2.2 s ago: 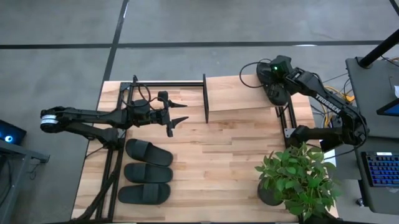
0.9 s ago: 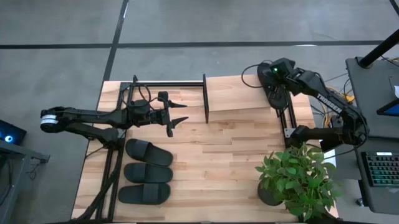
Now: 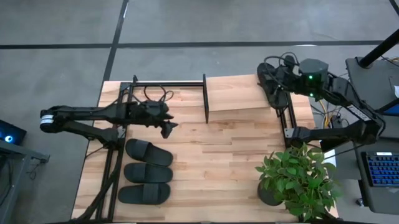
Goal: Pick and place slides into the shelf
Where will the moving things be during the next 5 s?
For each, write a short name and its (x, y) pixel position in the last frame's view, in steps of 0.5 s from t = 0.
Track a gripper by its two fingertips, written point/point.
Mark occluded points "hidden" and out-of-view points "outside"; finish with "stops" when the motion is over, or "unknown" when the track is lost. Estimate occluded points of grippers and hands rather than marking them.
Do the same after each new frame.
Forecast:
robot's left gripper: (173, 119)/(177, 125) (163, 131)/(169, 136) (162, 141)/(168, 147) (152, 152)/(158, 159) (150, 158)/(157, 164) (144, 170)/(152, 174) (140, 168)/(148, 173) (140, 149)/(149, 153) (140, 148)/(148, 152) (135, 147)/(143, 150) (135, 147)/(141, 149)

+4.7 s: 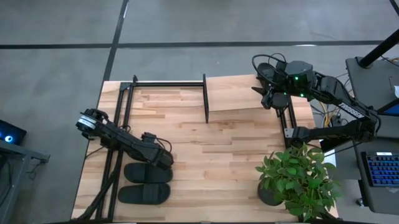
black slide sandal: (149, 152) (149, 152) (150, 151) (157, 134) (175, 123) (195, 121) (203, 116) (205, 119) (206, 122) (207, 121) (213, 112)
robot's left gripper: (135, 147)/(143, 150) (136, 147)/(139, 148) (137, 143)/(137, 143) (150, 123)/(150, 123) (174, 111)/(174, 111) (196, 108)/(196, 108) (204, 106)/(204, 106) (205, 106)/(205, 106) (208, 110)/(208, 110) (208, 109)/(208, 109) (196, 114)/(198, 119)
robot's right gripper: (252, 87)/(256, 79) (252, 88)/(256, 79) (250, 89)/(254, 80) (246, 102)/(246, 91) (245, 117)/(243, 105) (243, 117)/(241, 106) (237, 116)/(234, 106) (226, 112)/(224, 105) (223, 108)/(220, 102) (221, 105)/(221, 103) (231, 99)/(231, 98)

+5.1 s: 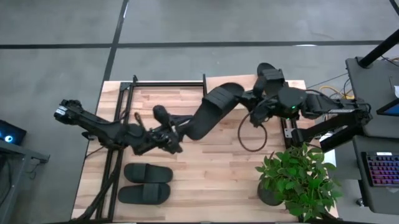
black slide sandal: (214, 110) (218, 100) (220, 97) (220, 103) (219, 110) (217, 106) (218, 105) (217, 90) (217, 76) stops
robot's left gripper: (192, 117)/(194, 122) (190, 127)/(191, 132) (189, 125)/(191, 129) (187, 120)/(189, 127) (189, 113)/(193, 122) (195, 113)/(198, 122) (198, 116)/(199, 117) (193, 96)/(194, 98) (205, 89)/(206, 91) (209, 90)/(209, 91) (211, 90)/(211, 91)
robot's right gripper: (234, 96)/(234, 95) (240, 90)/(240, 89) (241, 90)/(241, 88) (240, 94)/(240, 92) (237, 97)/(237, 96) (237, 95)/(237, 94) (237, 94)/(237, 93) (244, 83)/(246, 75) (235, 76)/(238, 68) (228, 71)/(230, 63) (228, 68)/(229, 60)

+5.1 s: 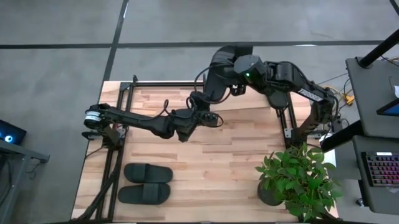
black slide sandal: (219, 75) (220, 75) (222, 75) (231, 75) (243, 80) (246, 84) (249, 85) stops
robot's left gripper: (212, 90)/(212, 91) (212, 89)/(212, 90) (213, 88)/(213, 92) (209, 89)/(211, 95) (197, 108)/(199, 117) (191, 109)/(193, 118) stops
robot's right gripper: (229, 66)/(229, 58) (230, 60)/(230, 60) (231, 59)/(231, 59) (236, 59)/(236, 59) (246, 67)/(246, 67) (250, 74)/(250, 74) (251, 76)/(251, 76) stops

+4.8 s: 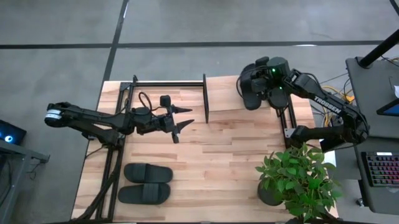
robot's right gripper: (251, 77)/(251, 76) (251, 78)/(250, 75) (250, 79)/(250, 75) (256, 81)/(257, 75) (246, 90)/(244, 81) (245, 84)/(244, 75) (245, 82)/(244, 75) (247, 76)/(247, 76) (250, 75)/(250, 74) (253, 75)/(253, 75) (255, 79)/(255, 75)

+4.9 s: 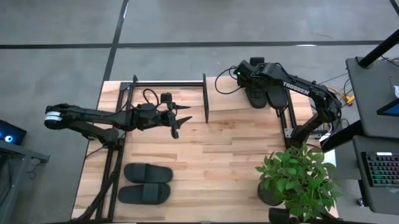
robot's left gripper: (190, 108)/(192, 116) (190, 108)/(192, 116) (190, 107)/(191, 115) (189, 106)/(191, 115) (184, 109)/(186, 117) (172, 129)/(175, 134) (156, 146)/(162, 148) (150, 161)/(157, 165) (141, 166)/(148, 169) (139, 166)/(145, 170) (137, 166)/(141, 168)
robot's right gripper: (255, 78)/(255, 75) (256, 81)/(257, 74) (254, 85)/(255, 77) (254, 98)/(255, 90) (250, 126)/(250, 120) (245, 128)/(244, 123) stops

